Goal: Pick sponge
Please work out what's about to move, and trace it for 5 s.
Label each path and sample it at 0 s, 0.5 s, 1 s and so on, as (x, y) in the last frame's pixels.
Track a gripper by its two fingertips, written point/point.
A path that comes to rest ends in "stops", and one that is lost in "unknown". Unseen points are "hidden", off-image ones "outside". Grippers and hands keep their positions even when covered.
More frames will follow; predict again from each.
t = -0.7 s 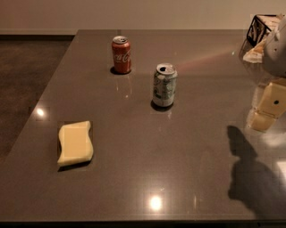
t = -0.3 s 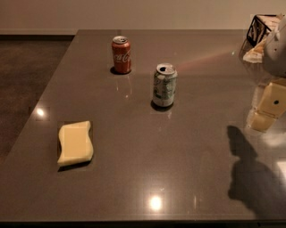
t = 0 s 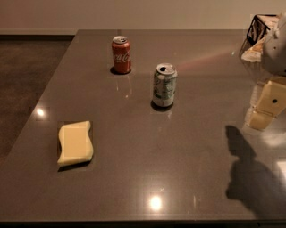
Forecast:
yellow sponge: (76, 143) (76, 143) (76, 143) (76, 143) (76, 143) (76, 143) (76, 143) (76, 143) (77, 142) (80, 137) (85, 127)
robot gripper: (251, 131)/(244, 57) (214, 134)/(214, 60) (174, 142)/(181, 69) (137, 155)/(146, 87) (105, 168)/(115, 102) (81, 176)/(92, 112) (65, 177)/(79, 116) (57, 176)/(72, 119) (63, 167)/(74, 122) (73, 154)/(80, 122) (79, 142)/(86, 114)

